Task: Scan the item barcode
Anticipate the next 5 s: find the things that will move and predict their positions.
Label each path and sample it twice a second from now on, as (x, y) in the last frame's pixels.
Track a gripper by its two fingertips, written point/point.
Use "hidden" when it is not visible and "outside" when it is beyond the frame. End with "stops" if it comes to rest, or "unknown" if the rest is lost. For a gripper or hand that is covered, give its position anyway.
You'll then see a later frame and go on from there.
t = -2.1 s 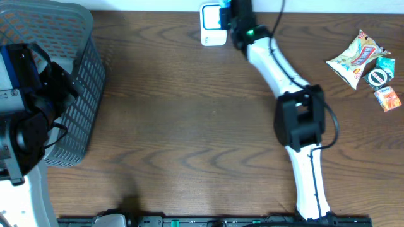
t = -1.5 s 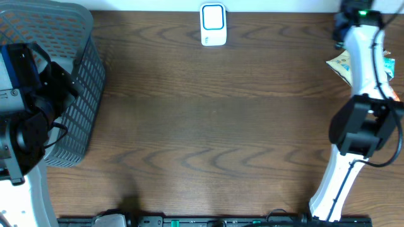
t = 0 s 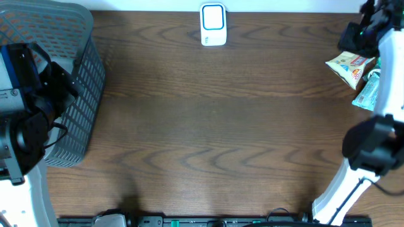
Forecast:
robot's right gripper: (341, 43)/(354, 47) (314, 36)/(329, 37) (284, 82)/(320, 79) (289, 100)/(326, 95) (286, 107)/(323, 102) (282, 115)/(317, 109) (280, 125)/(314, 119) (279, 137)/(311, 135) (279, 138)/(311, 136) (284, 132)/(317, 130) (283, 134)/(316, 129)

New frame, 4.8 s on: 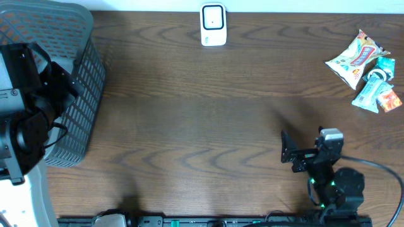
robot's right gripper: (284, 131)/(317, 127) (280, 135)/(312, 129) (283, 131)/(316, 125) (286, 131)/(320, 127) (287, 130)/(322, 127) stops

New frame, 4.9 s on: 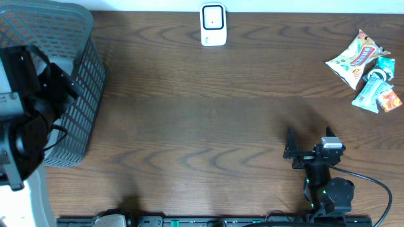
robot's left gripper: (29, 112)/(64, 80) (30, 122)/(66, 90) (52, 112)/(82, 83) (89, 113)/(119, 97) (94, 124)/(124, 111) (94, 129)/(126, 121) (98, 129)/(129, 124) (99, 124)/(131, 122) (103, 123)/(135, 123) (106, 128)/(138, 128) (109, 127)/(142, 130)

